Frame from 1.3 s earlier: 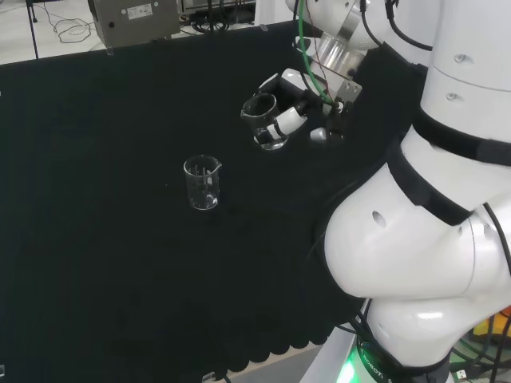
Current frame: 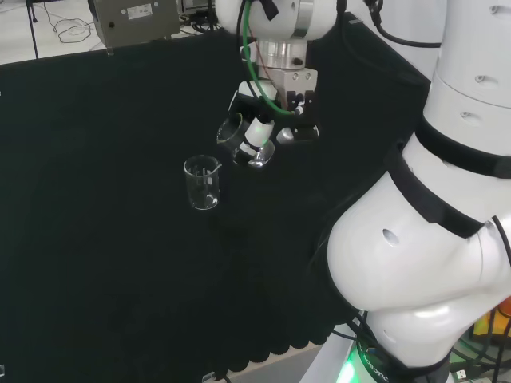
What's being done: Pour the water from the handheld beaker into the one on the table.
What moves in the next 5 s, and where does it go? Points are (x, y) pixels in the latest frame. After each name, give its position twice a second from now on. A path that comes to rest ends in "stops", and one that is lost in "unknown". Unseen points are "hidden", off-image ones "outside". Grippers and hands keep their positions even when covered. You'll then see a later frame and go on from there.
clear glass beaker: (245, 141) (240, 144) (239, 143) (237, 144) (233, 144) (231, 144) stops
robot's hand: (232, 148) (228, 152) (227, 152) (227, 155) stops

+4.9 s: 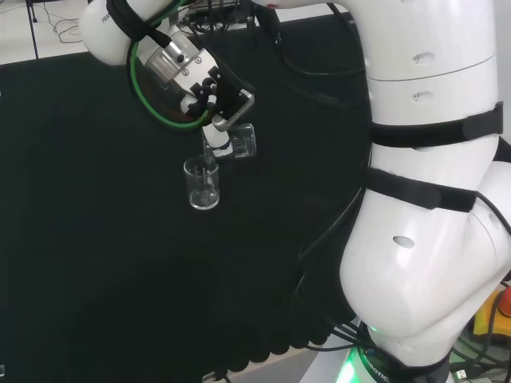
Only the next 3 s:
clear glass beaker: (229, 143) (228, 141) (225, 141) (223, 142) (221, 141) (219, 138) (216, 135)
robot's hand: (224, 154) (222, 152) (221, 152) (220, 152) (218, 154) (218, 150) (208, 146)

